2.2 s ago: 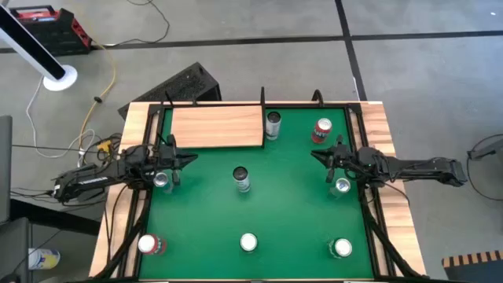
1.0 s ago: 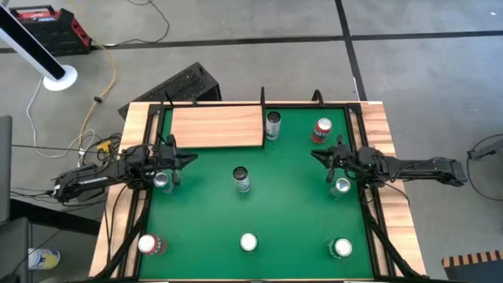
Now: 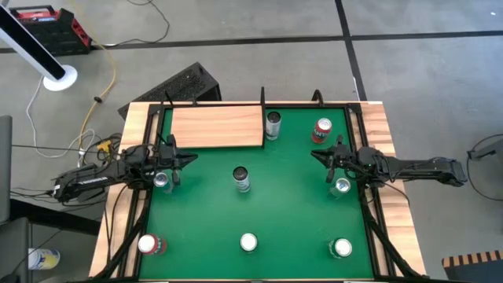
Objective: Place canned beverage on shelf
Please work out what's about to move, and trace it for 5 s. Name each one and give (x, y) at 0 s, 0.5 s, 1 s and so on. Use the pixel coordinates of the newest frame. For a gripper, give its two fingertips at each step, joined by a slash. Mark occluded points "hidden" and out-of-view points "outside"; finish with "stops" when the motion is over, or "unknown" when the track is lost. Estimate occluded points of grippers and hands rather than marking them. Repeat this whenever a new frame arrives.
robot's right gripper: (311, 154)/(311, 151) (311, 154)/(311, 151) (311, 151)/(312, 149) (316, 136)/(317, 133) (292, 115)/(293, 112) (276, 118)/(279, 105) (263, 136)/(265, 122) (243, 165)/(243, 147) (234, 179)/(234, 159) (233, 181)/(236, 162) (236, 181)/(240, 162)

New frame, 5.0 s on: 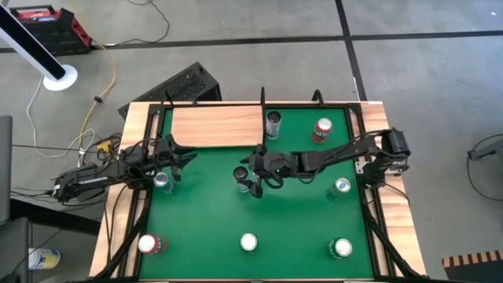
silver can with black top: (242, 179) (242, 179) (242, 178) (235, 165) (223, 132) (227, 108) (241, 101) (244, 103) stops
robot's right gripper: (236, 181)/(240, 162) (237, 182)/(241, 164) (238, 182)/(242, 165) (234, 171)/(236, 157) (218, 125)/(220, 112) (230, 100)/(233, 89) (238, 96)/(240, 86) (241, 97)/(243, 88) (240, 99)/(244, 87) (242, 100)/(245, 88) (249, 103)/(251, 90)

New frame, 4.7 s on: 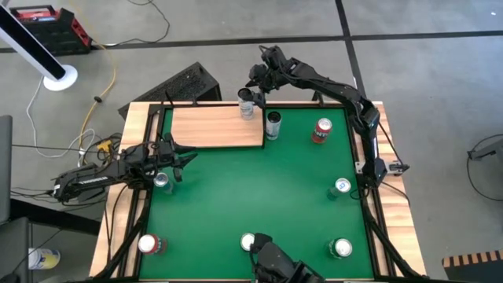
slim green and silver can: (340, 189) (340, 189) (340, 189) (340, 189) (340, 189) (340, 189) (340, 189) (340, 189) (340, 189) (338, 186) (294, 167)
robot's right gripper: (243, 100)/(245, 88) (263, 110)/(265, 99) (290, 119)/(293, 107) (295, 143)/(298, 131) (314, 174)/(325, 164) (336, 185)/(353, 179) (337, 184)/(354, 178) (334, 184)/(350, 177) (334, 187)/(350, 181) (334, 187)/(347, 181) (292, 162)/(301, 153)

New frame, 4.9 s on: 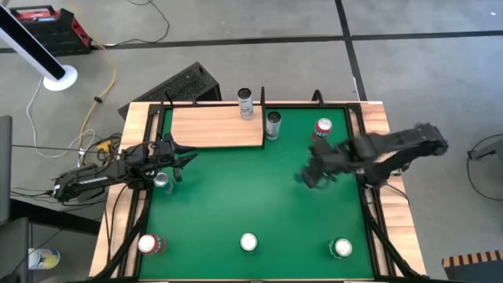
slim green and silver can: (304, 174) (251, 141) (248, 135) (245, 131) (245, 132) (243, 134) stops
robot's right gripper: (304, 168)/(314, 160) (251, 140)/(255, 127) (244, 135)/(245, 122) (245, 132)/(245, 119) (246, 133)/(247, 120) (244, 135)/(245, 123) (243, 136)/(244, 123) (241, 135)/(242, 122) (240, 134)/(241, 119) (244, 128)/(245, 111) (245, 139)/(245, 137)

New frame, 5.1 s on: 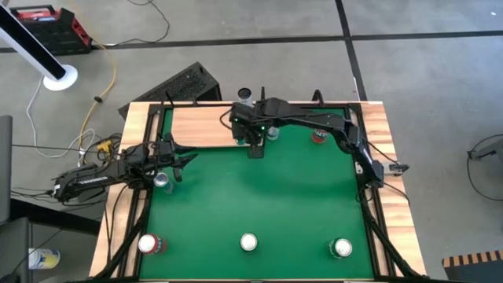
slim green and silver can: (240, 133) (240, 132) (233, 130) (235, 130) (233, 127) (230, 122) (226, 118) stops
robot's right gripper: (247, 139)/(247, 139) (247, 130)/(247, 130) (238, 123)/(238, 122) (245, 134)/(245, 133) (238, 132)/(238, 132) (233, 123)/(233, 123) (233, 115)/(233, 115) (228, 122)/(228, 122) (226, 114)/(226, 113) (226, 115)/(226, 115) (226, 108)/(226, 108)

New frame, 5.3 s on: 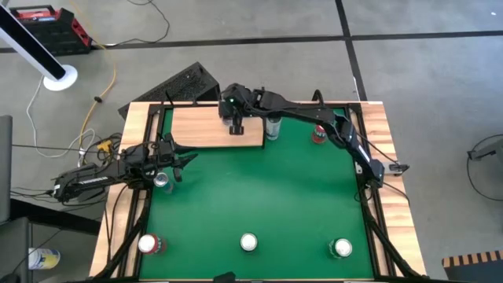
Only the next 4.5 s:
robot's right gripper: (226, 113)/(226, 112) (225, 114)/(225, 114) (237, 114)/(237, 114) (235, 114)/(235, 113) (232, 107)/(232, 103) (256, 102)/(257, 95) (257, 113)/(258, 107) (238, 115)/(239, 114) (240, 108)/(240, 108) (239, 115)/(239, 115)

